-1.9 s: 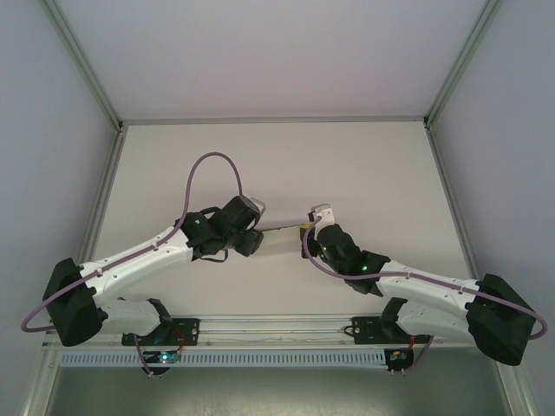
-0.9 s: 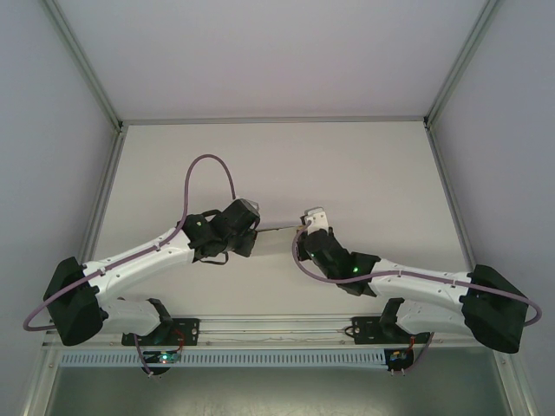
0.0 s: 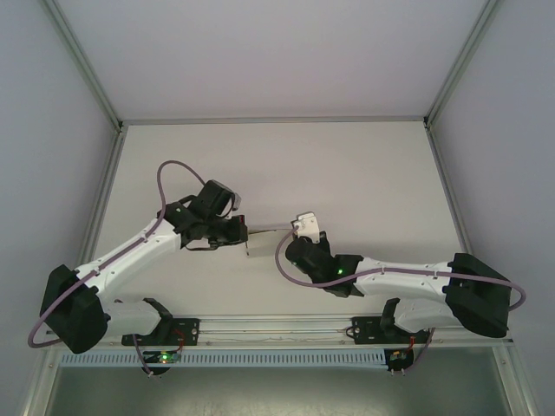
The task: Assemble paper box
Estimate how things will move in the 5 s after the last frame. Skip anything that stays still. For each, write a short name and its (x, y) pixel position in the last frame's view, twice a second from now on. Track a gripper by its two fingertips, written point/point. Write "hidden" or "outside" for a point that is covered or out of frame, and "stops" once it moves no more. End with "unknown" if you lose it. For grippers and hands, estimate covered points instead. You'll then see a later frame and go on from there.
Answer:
robot's left gripper: (249, 237)/(249, 237) (248, 233)/(248, 233) (246, 230)/(247, 230) (246, 226)/(246, 226) (244, 223)/(244, 223) (240, 236)/(240, 236) (241, 242)/(241, 242) (217, 240)/(243, 235) (225, 235)/(251, 226) (222, 231)/(248, 220) (226, 237)/(249, 227)
robot's right gripper: (298, 231)/(298, 231) (297, 231)/(297, 231) (296, 230)/(296, 230) (295, 231)/(295, 231) (292, 232)/(292, 232) (290, 233)/(290, 233) (289, 237)/(292, 235) (287, 247)/(302, 239) (289, 238)/(311, 227) (287, 223)/(309, 217) (284, 226)/(298, 223)

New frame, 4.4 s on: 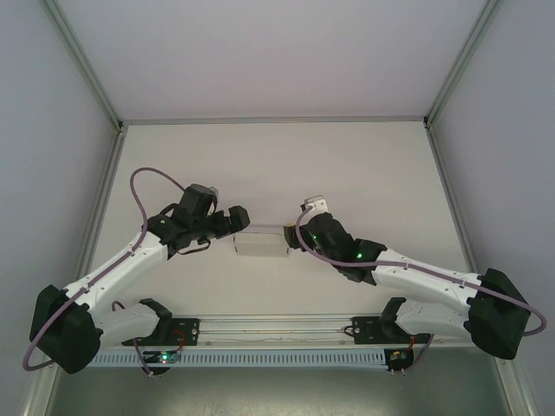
robot's left gripper: (222, 230)/(248, 219) (225, 237)/(248, 228) (227, 237)/(249, 228) (227, 236)/(247, 227) (225, 235)/(245, 225) (228, 237)/(242, 228) (224, 236)/(236, 228) (228, 234)/(236, 229) (230, 237)/(233, 236) (231, 238)/(233, 237) (234, 230)/(236, 230)
robot's right gripper: (288, 223)/(311, 217) (284, 225)/(300, 221) (285, 226)/(295, 226) (284, 226)/(289, 226) (284, 224)/(285, 224) stops

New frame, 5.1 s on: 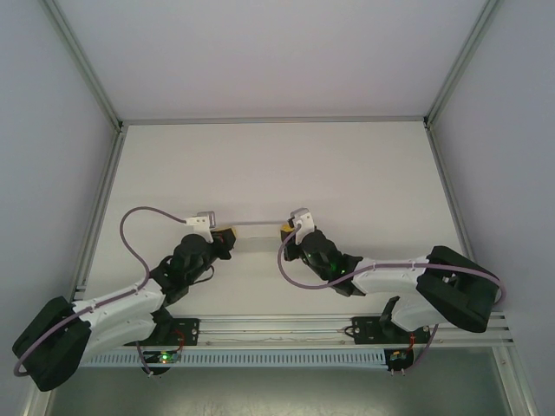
white paper box: (258, 237) (257, 238) (256, 239) (258, 243) (257, 243) (258, 241) (263, 234) (272, 230) (276, 228) stops
robot's left gripper: (234, 231)/(236, 231) (233, 234)/(234, 234) (223, 236)/(235, 236) (205, 228)/(234, 224) (195, 224)/(227, 219) (193, 233)/(225, 229) (189, 237)/(219, 232) (185, 240)/(215, 234) (184, 243)/(214, 236) (185, 243)/(215, 237) (171, 222)/(203, 214)
robot's right gripper: (284, 228)/(284, 228) (283, 230)/(284, 230) (283, 229)/(290, 226) (285, 226)/(303, 220) (260, 247)/(272, 217) (256, 255)/(260, 226) (257, 247)/(258, 233) (274, 226)/(275, 215) (276, 237)/(278, 213) (279, 248)/(284, 218) (334, 190)/(368, 180)

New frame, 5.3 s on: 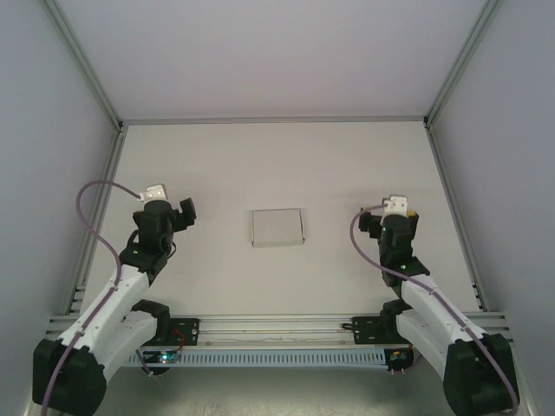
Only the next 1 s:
robot's left gripper: (155, 207)/(187, 199) (165, 201)/(196, 200) (166, 193)/(195, 191)
robot's right gripper: (370, 206)/(403, 210) (368, 195)/(398, 198) (364, 182)/(394, 185)

